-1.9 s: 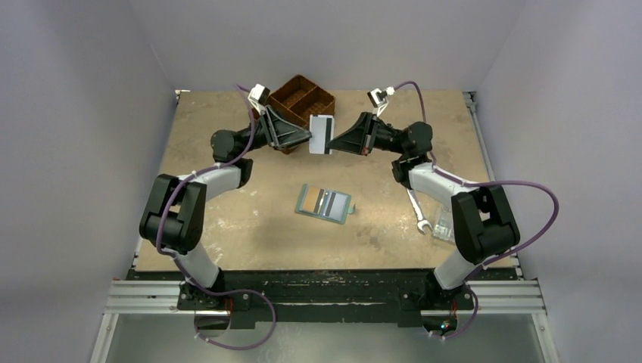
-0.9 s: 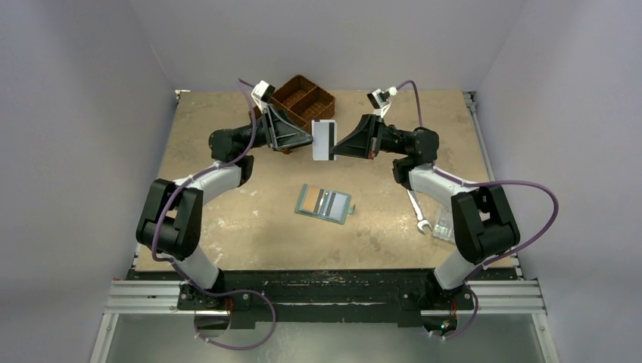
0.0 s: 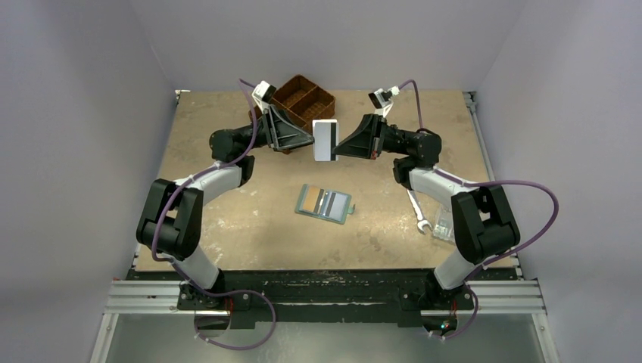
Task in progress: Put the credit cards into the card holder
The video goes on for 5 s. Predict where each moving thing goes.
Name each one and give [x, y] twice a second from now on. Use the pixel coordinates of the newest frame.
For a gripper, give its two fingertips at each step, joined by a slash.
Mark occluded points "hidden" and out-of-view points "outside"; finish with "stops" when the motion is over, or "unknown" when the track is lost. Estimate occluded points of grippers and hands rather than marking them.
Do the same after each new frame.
grey card with black stripe: [325, 140] [324, 140] [326, 140] [325, 137] [323, 136] [320, 136] [319, 136] [317, 134] [292, 123] [278, 120] [280, 128]
silver printed credit card: [325, 140] [324, 140] [326, 140] [326, 158] [336, 221] [349, 276] stops
robot's left gripper: [317, 139]/[313, 137] [316, 136]/[314, 138] [315, 136]/[314, 137] [314, 134]/[314, 134] [311, 129]/[311, 128] [299, 132]/[299, 131] [297, 142]/[301, 135] [314, 143]/[314, 142] [286, 111]/[287, 111] [274, 122]/[280, 115] [260, 124]/[274, 115]
robot's right gripper: [333, 150]/[333, 150] [332, 149]/[332, 149] [332, 150]/[332, 150] [330, 148]/[330, 148] [327, 147]/[327, 147] [326, 150]/[326, 150] [324, 149]/[324, 149] [322, 148]/[322, 148] [332, 159]/[341, 161] [348, 206]/[364, 203] [354, 237]/[372, 234]

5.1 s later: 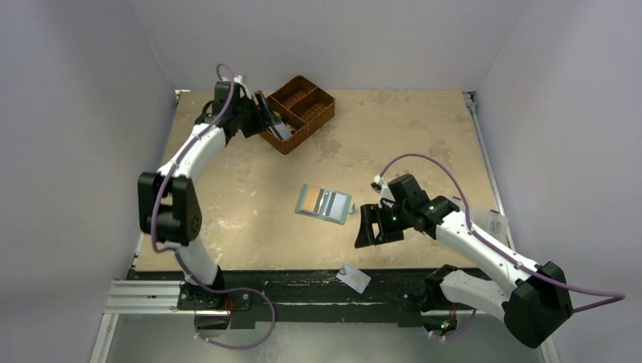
silver printed credit card: [353, 278] [353, 278] [353, 278] [353, 279] [346, 262] [339, 218] [339, 195] [345, 208] [344, 208] [345, 210] [349, 215]
robot's left gripper: [267, 130]/[282, 122] [327, 243]/[334, 245] [345, 270]/[348, 271] [342, 274]/[345, 275] [333, 255]/[343, 257] [314, 191]/[328, 189] [318, 202]/[329, 197] [329, 205]/[339, 204] [325, 203]/[335, 201] [324, 203]/[333, 202] [324, 206]/[331, 205]
robot's right gripper: [356, 245]/[374, 242] [360, 270]/[376, 272] [359, 273]/[373, 275] [358, 276]/[366, 278] [355, 267]/[355, 267] [343, 214]/[343, 214] [342, 193]/[342, 193] [354, 215]/[354, 215] [348, 207]/[348, 207] [353, 212]/[353, 212] [356, 215]/[356, 215]

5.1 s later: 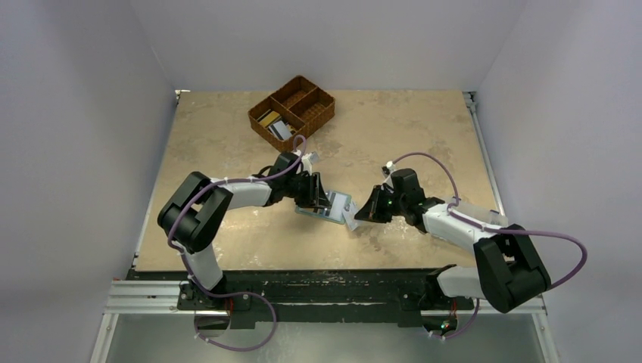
silver printed credit card: [350, 217] [351, 218] [353, 219] [354, 219] [354, 218] [352, 216] [351, 216] [350, 214] [345, 210] [340, 206] [335, 201]
robot's left gripper: [324, 206]/[330, 205] [324, 206]/[328, 206] [324, 207]/[327, 207] [324, 207]/[326, 207] [324, 207]/[326, 207] [324, 207]/[327, 207] [324, 207]/[327, 207] [324, 208]/[327, 208] [322, 206]/[327, 205] [308, 194]/[317, 193] [310, 192]/[320, 191]
robot's right gripper: [357, 216]/[357, 216] [358, 217]/[358, 217] [358, 218]/[358, 218] [361, 219]/[361, 219] [358, 217]/[358, 217] [357, 215]/[357, 215] [358, 215]/[358, 215] [358, 215]/[358, 215] [352, 210]/[352, 210] [335, 198]/[335, 198] [338, 193]/[338, 193]

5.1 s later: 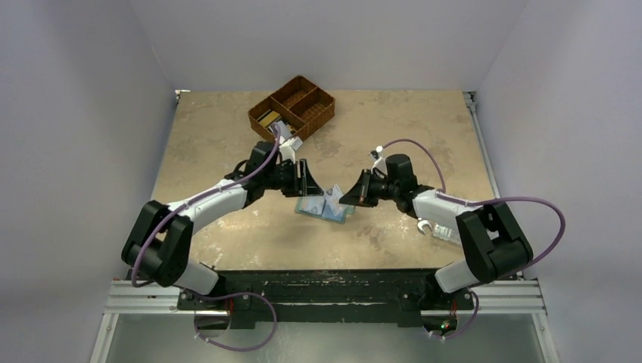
robot's left gripper: [313, 193]/[322, 192] [312, 201]/[315, 201] stops
robot's right gripper: [340, 201]/[340, 201] [341, 207]/[341, 207] [340, 207]/[340, 207] [341, 204]/[341, 204] [339, 204]/[339, 204] [338, 194]/[338, 194] [335, 197]/[335, 198] [331, 205]/[333, 207] [330, 209]/[331, 209] [333, 201]/[333, 201] [332, 201]/[332, 202]

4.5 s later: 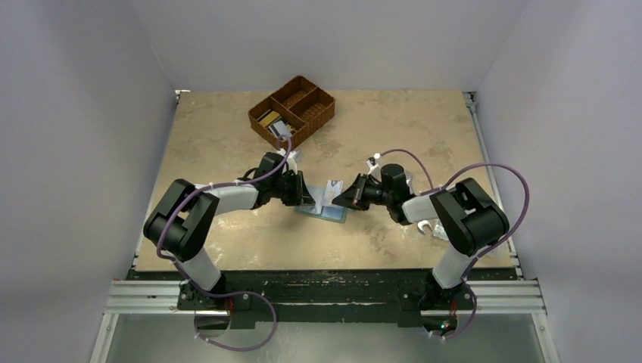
silver printed credit card: [333, 194] [332, 195] [330, 199] [327, 201] [325, 202] [322, 201] [318, 200] [314, 199] [311, 201] stops
robot's left gripper: [312, 202]/[314, 202] [312, 203]/[314, 202] [312, 203]/[314, 202] [312, 203]/[314, 203] [312, 203]/[314, 203] [307, 195]/[314, 194] [300, 199]/[304, 198] [300, 198]/[303, 198] [300, 202]/[303, 202] [299, 205]/[302, 204] [300, 208]/[302, 208]
robot's right gripper: [333, 201]/[333, 201] [332, 201]/[332, 202] [330, 203]/[330, 203] [330, 208]/[330, 208] [327, 210]/[327, 210] [324, 208]/[324, 208] [321, 207]/[322, 207] [316, 204]/[319, 207] [312, 207]/[322, 209] [306, 210]/[321, 208] [306, 214]/[320, 210]

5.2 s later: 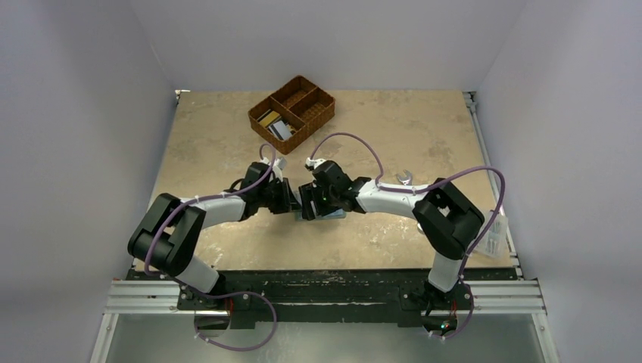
green folding card holder: [320, 205] [321, 206] [322, 208] [322, 210] [323, 210] [330, 208] [341, 205] [349, 203] [354, 202] stops
robot's left gripper: [300, 208]/[302, 208] [294, 207]/[296, 207] [297, 210]/[298, 210] [290, 209]/[296, 208] [293, 213]/[302, 209] [298, 211]/[306, 206] [317, 199]/[323, 194] [348, 201]/[354, 197] [353, 203]/[355, 201] stops
robot's right gripper: [303, 217]/[320, 210] [305, 219]/[323, 211] [302, 228]/[322, 215] [314, 211]/[334, 203] [318, 210]/[323, 209] [319, 208]/[323, 208] [325, 203]/[335, 205] [358, 194]/[374, 197] [368, 190]/[382, 192] [360, 193]/[372, 192] [361, 195]/[369, 194]

